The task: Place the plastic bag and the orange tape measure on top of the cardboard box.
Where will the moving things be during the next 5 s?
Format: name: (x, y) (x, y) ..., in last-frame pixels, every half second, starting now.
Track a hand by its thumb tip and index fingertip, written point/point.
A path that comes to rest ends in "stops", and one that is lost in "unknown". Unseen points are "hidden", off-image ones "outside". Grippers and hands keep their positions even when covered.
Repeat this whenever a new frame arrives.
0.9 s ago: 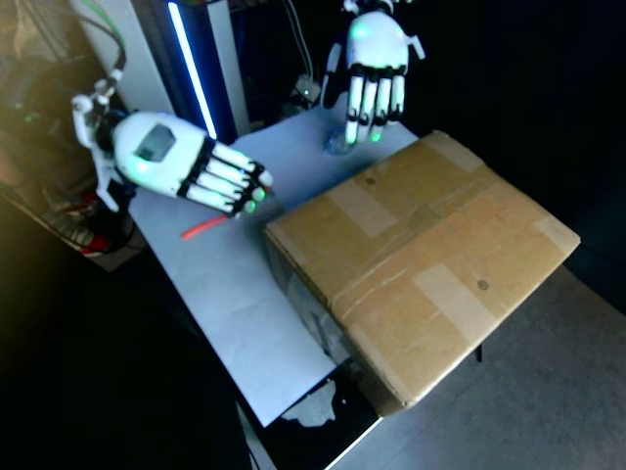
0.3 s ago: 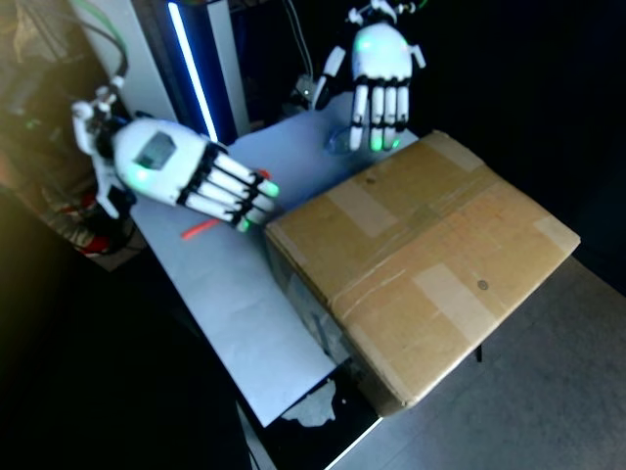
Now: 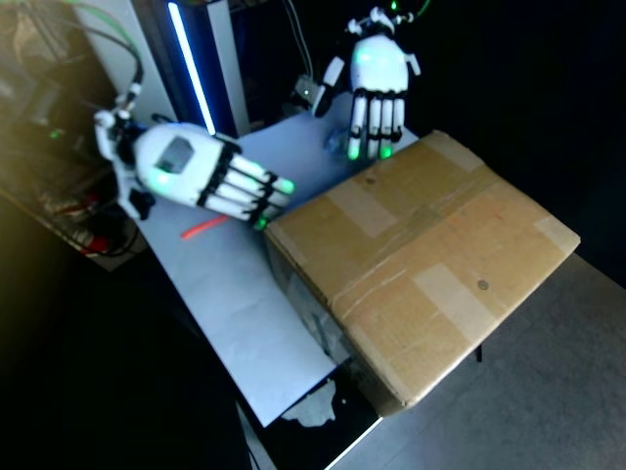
orange tape measure: (246, 197) (246, 197) (245, 198) (242, 198) (235, 195) (226, 169) (214, 140) (221, 115) (259, 140) (310, 198) (361, 255)
small plastic bag: (348, 140) (348, 140) (352, 141) (361, 138) (369, 132) (370, 102) (379, 62) (411, 39) (439, 59) (454, 101) (469, 143)
left robot hand: (235, 157)/(291, 187) (245, 164)/(295, 192) (252, 174)/(288, 192) (254, 181)/(276, 191) (248, 177)/(269, 188) (243, 146)/(270, 156) (235, 115)/(265, 130) (242, 79)/(283, 97) (279, 97)/(325, 112) (329, 152)/(371, 164) (379, 208)/(417, 217)
right robot hand: (318, 115)/(353, 158) (321, 124)/(357, 167) (331, 136)/(358, 169) (349, 141)/(364, 162) (358, 138)/(370, 160) (361, 110)/(366, 130) (376, 72)/(371, 95) (400, 47)/(397, 69) (417, 64)/(423, 88) (426, 103)/(443, 134) (436, 141)/(462, 180)

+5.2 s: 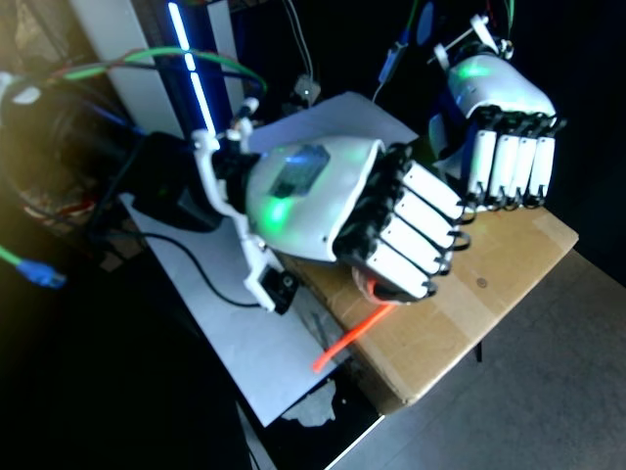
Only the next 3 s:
orange tape measure: (381, 278) (379, 270) (377, 262) (375, 256) stops
small plastic bag: (475, 160) (483, 168) (491, 177) (497, 184) stops
left robot hand: (399, 230)/(435, 238) (391, 220)/(442, 230) (383, 209)/(448, 222) (366, 187)/(440, 201) (312, 118)/(376, 127) (257, 69)/(297, 58) (210, 91)/(188, 14)
right robot hand: (440, 157)/(469, 199) (426, 151)/(471, 202) (412, 145)/(473, 204) (402, 132)/(477, 186) (409, 92)/(490, 84) (415, 61)/(501, 2) outside

